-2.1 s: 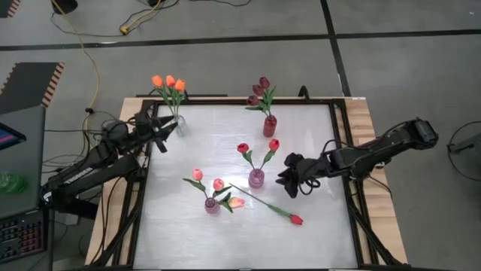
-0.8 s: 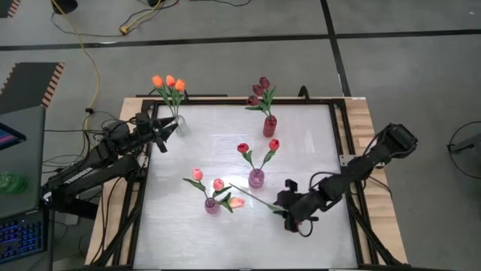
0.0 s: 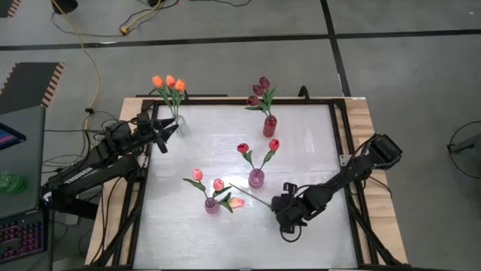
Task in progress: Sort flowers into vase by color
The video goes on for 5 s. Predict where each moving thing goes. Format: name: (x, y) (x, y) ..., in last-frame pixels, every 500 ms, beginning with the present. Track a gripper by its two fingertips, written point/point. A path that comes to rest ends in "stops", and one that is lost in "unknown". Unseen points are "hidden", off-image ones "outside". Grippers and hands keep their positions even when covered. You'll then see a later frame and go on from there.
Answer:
red tulip: (277, 209) (277, 209) (275, 209) (274, 207) (277, 201) (284, 195) (290, 182) (288, 166) (280, 154) (272, 141) (263, 135)
robot's left gripper: (175, 120)/(178, 125) (175, 121)/(178, 126) (175, 121)/(179, 126) (175, 121)/(179, 126) (175, 121)/(179, 125) (176, 120)/(179, 125) (176, 119)/(178, 124) (172, 113)/(174, 118) (175, 109)/(174, 115) (186, 101)/(185, 106) (221, 103)/(218, 109)
robot's right gripper: (277, 213)/(278, 205) (279, 212)/(280, 204) (279, 213)/(279, 208) (284, 208)/(284, 208) (295, 201)/(295, 200) (298, 191)/(298, 190) (301, 181)/(301, 181) (300, 164)/(300, 163) (289, 153)/(289, 152) (278, 134)/(278, 134) (272, 126)/(272, 125)

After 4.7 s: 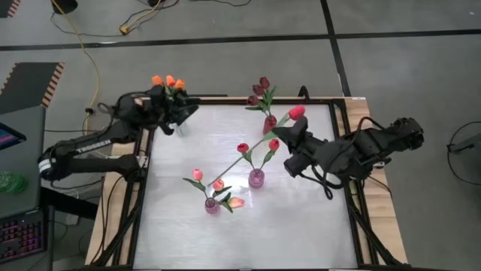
red tulip: (268, 136) (259, 134) (250, 132) (245, 130) (245, 130) (246, 130) (245, 128) (246, 128) (246, 126) stops
robot's left gripper: (199, 101)/(197, 106) (233, 107)/(230, 113) (246, 121)/(241, 127) (245, 129)/(240, 134) (243, 130)/(238, 135) (245, 138)/(239, 143) (245, 138)/(240, 143) (245, 136)/(244, 138) stops
robot's right gripper: (274, 129)/(274, 129) (266, 124)/(266, 124) (254, 127)/(254, 127) (248, 122)/(248, 122) (249, 131)/(249, 131) (247, 127)/(247, 126) (246, 124)/(245, 124) (246, 124)/(245, 124) (247, 124)/(246, 123) (246, 122)/(244, 120) (254, 122)/(253, 117)

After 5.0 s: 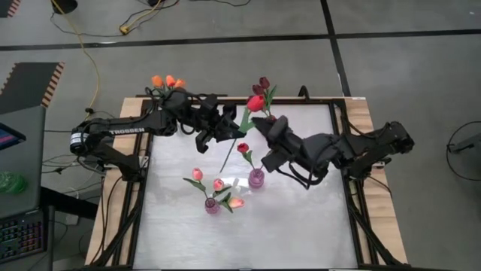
red tulip: (245, 123) (247, 119) (244, 133) (241, 147) (238, 161) (238, 154) (242, 156) (246, 158) (249, 160) (251, 163) (253, 164)
robot's left gripper: (245, 135)/(244, 136) (247, 128)/(247, 128) (246, 142)/(245, 142) (244, 167)/(244, 167) (245, 164)/(245, 164) (246, 155)/(246, 155) (248, 152)/(248, 152) (255, 161)/(255, 161) (254, 164)/(254, 164) (256, 166)/(256, 166) (256, 168)/(256, 168)
robot's right gripper: (254, 122)/(253, 117) (283, 115)/(287, 107) (307, 122)/(311, 112) (305, 134)/(309, 125) (299, 143)/(304, 135) (291, 151)/(296, 144) stops

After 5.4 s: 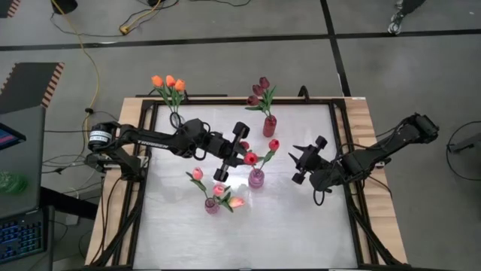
red tulip: (252, 161) (246, 156) (234, 153) (235, 157) (236, 161) (236, 163) (235, 166) (236, 166) (240, 166) (239, 166) (246, 165)
robot's left gripper: (255, 164)/(255, 164) (253, 157)/(253, 157) (238, 154)/(238, 154) (240, 159)/(240, 159) (241, 161)/(241, 161) (245, 163)/(245, 163) (243, 166)/(243, 166) (244, 168)/(244, 168) (247, 168)/(247, 168) stops

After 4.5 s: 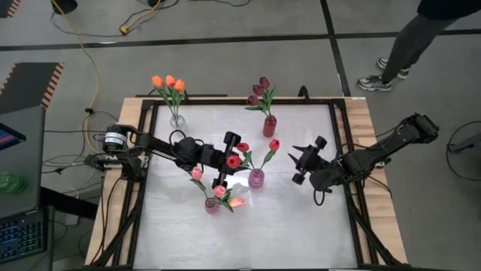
red tulip: (239, 166) (246, 165) (251, 163) (249, 164) stops
robot's left gripper: (247, 168)/(247, 168) (250, 169)/(250, 169) (256, 165)/(256, 165) (258, 156)/(257, 165) (255, 155)/(253, 167) (246, 153)/(244, 165) (235, 151)/(233, 163) (198, 128)/(199, 137) (172, 135)/(172, 135) (179, 143)/(179, 144) (186, 147)/(186, 148)
robot's right gripper: (289, 153)/(293, 146) (289, 153)/(293, 146) (289, 153)/(293, 146) (289, 153)/(293, 146) (289, 153)/(293, 146) (288, 154)/(292, 147) (288, 154)/(292, 147) (287, 145)/(289, 140) (311, 131)/(312, 129) (302, 144)/(302, 143) (296, 147)/(296, 146)

